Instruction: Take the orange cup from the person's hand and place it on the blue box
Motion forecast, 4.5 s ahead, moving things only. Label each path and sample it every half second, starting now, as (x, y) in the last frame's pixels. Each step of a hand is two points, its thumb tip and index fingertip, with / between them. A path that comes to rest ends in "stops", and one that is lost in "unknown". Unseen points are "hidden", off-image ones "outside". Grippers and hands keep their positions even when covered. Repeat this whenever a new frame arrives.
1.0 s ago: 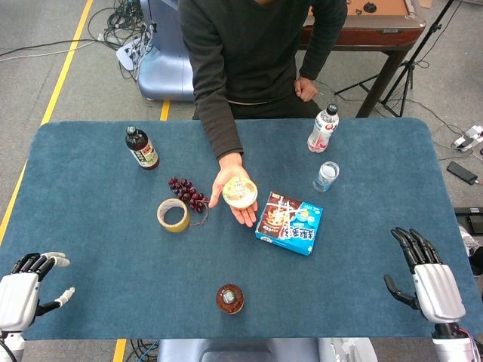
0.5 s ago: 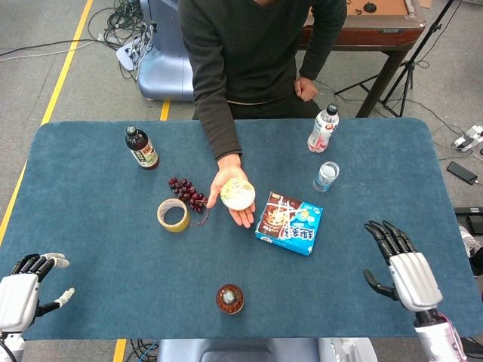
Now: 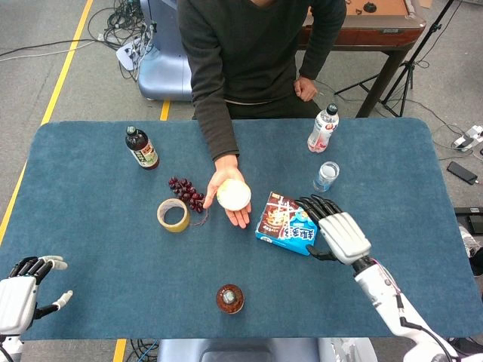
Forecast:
orange jelly cup: (234, 195) (232, 195) (232, 195) (232, 195) (247, 195) (290, 201) (303, 206) (299, 207) stops
left robot hand: (71, 292)/(66, 266) (69, 293)/(65, 268) (66, 294)/(61, 268) (63, 296)/(57, 270) (63, 296)/(58, 271) (69, 296)/(64, 270) stops
right robot hand: (307, 247)/(294, 201) (266, 226)/(249, 183) (242, 217)/(226, 176) (232, 213)/(220, 182) (248, 213)/(233, 179) (290, 218)/(278, 184) (302, 224)/(291, 191) (304, 223)/(293, 187) (338, 230)/(330, 190) (375, 241)/(372, 201)

